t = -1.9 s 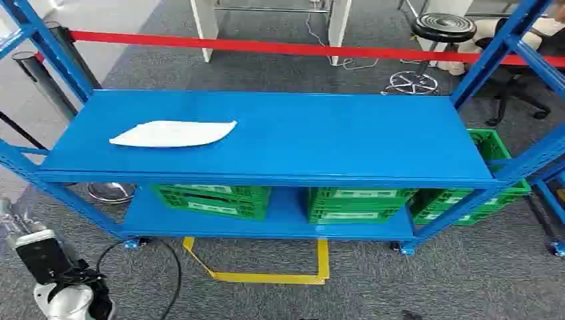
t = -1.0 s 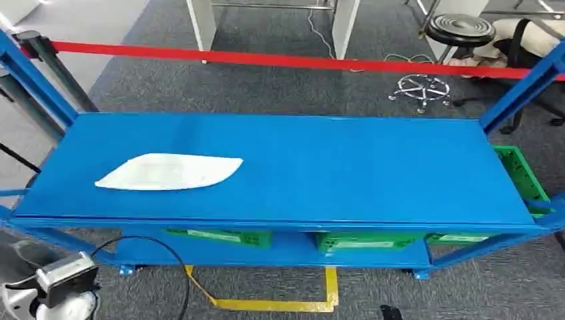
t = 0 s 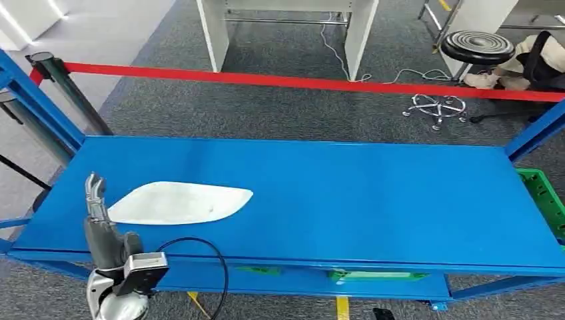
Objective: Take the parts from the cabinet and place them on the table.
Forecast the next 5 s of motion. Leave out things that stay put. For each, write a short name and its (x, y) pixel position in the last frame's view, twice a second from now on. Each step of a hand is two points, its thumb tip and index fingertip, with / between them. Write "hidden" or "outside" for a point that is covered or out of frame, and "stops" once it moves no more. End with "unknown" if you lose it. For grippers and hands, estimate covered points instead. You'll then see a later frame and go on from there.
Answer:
white curved mirror cover: (178, 202) (172, 190) (174, 187) (176, 185) (183, 181) (185, 180) (187, 179) (190, 177) (192, 176) stops
left robot hand: (132, 234)/(99, 178) (158, 216)/(132, 162) (174, 209)/(151, 159) (190, 201)/(170, 157) (199, 194)/(181, 156) (192, 182)/(167, 152) (188, 183)/(161, 153) (189, 201)/(167, 162) (190, 215)/(175, 169) (192, 205)/(191, 164) (198, 199)/(206, 160)

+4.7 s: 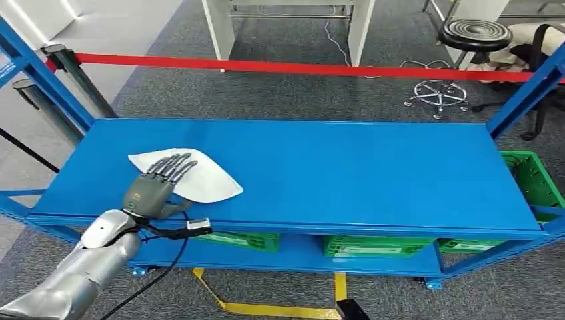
white curved mirror cover: (188, 174) (196, 172) (190, 169) (187, 163) (204, 148) (163, 122) (96, 126) (81, 147) (110, 175) (119, 185) (98, 186)
left robot hand: (192, 202)/(197, 163) (202, 197)/(212, 158) (192, 191)/(202, 164) (180, 184)/(183, 174) (198, 174)/(193, 163) (173, 164)/(152, 154) (120, 187)/(93, 174) (93, 204)/(68, 194) (134, 234)/(109, 221) (129, 242)/(109, 227) (103, 238)/(84, 225)

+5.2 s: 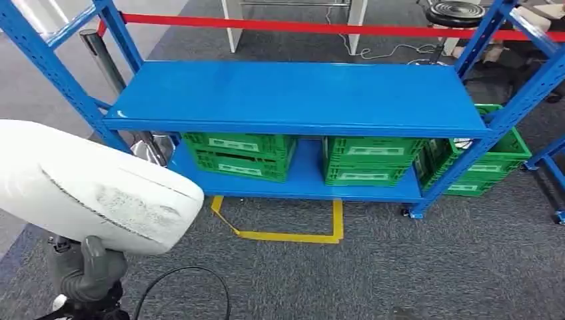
white curved mirror cover: (87, 187) (76, 179) (104, 190) (78, 172) (87, 175) (102, 174) (134, 179) (126, 180) (119, 179) (105, 176) (93, 176)
left robot hand: (91, 238)/(71, 225) (83, 231)/(60, 220) (111, 240)/(89, 227) (82, 221)/(60, 210) (98, 221)/(75, 210) (119, 217)/(95, 209) (139, 225)/(116, 212) (134, 223)/(110, 212) (130, 221)/(105, 211) (117, 220)/(92, 210) (106, 222)/(81, 212)

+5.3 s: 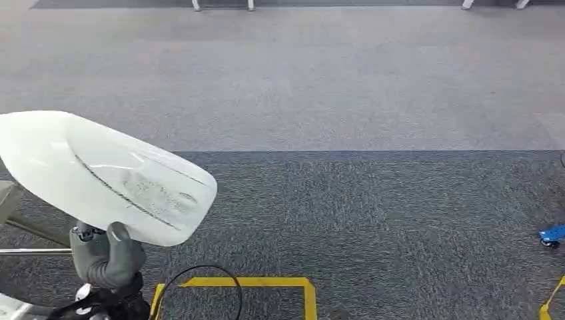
white curved mirror cover: (102, 177) (146, 185) (147, 183) (135, 175) (153, 173) (146, 177) (125, 181) (104, 185) (104, 193) (102, 199) (90, 198)
left robot hand: (116, 224)/(91, 213) (146, 230)/(122, 217) (151, 227)/(124, 216) (147, 220)/(117, 210) (164, 216)/(133, 205) (159, 217)/(128, 208) (140, 221)/(110, 213) (122, 225)/(92, 218) (120, 229)/(90, 222) (117, 233)/(86, 225) (107, 233)/(75, 225)

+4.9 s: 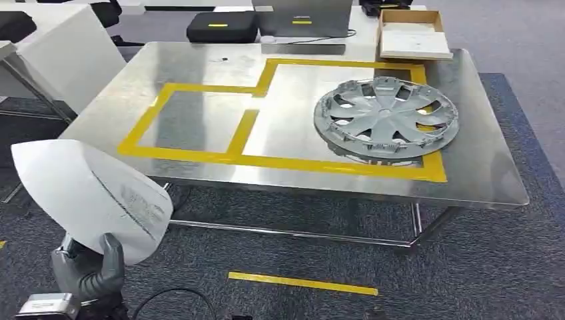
white curved mirror cover: (93, 200) (84, 193) (125, 178) (166, 164) (186, 154) (198, 149) (200, 142) (218, 121) (214, 106) (221, 89) (228, 74)
left robot hand: (108, 234)/(76, 226) (106, 229)/(72, 222) (136, 205)/(120, 195) (167, 181)/(168, 167) (175, 168)/(185, 158) (168, 167)/(179, 167) (173, 174)/(183, 179) (174, 243)/(164, 181) (163, 255)/(148, 194) (157, 261)/(140, 200) (156, 267)/(138, 211)

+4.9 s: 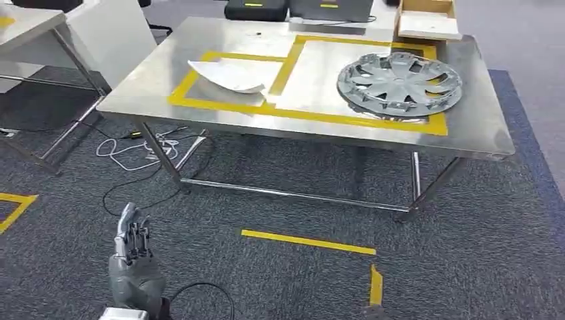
white curved mirror cover: (227, 76) (233, 65) (238, 53) (295, 49) (357, 49) (422, 52) (497, 64) (556, 73) hidden hidden hidden
left robot hand: (152, 265)/(133, 205) (171, 277)/(155, 236) (191, 288)/(177, 268) outside outside outside outside outside outside outside outside
human hand on the left: outside outside outside outside outside outside outside (32, 109)/(31, 120) (102, 92)/(99, 103) (173, 75)/(168, 86) (238, 62)/(232, 72)
human hand on the right: outside outside outside outside outside outside outside (131, 48)/(140, 50) (206, 42)/(215, 46) (281, 37)/(290, 42) (351, 30)/(360, 36)

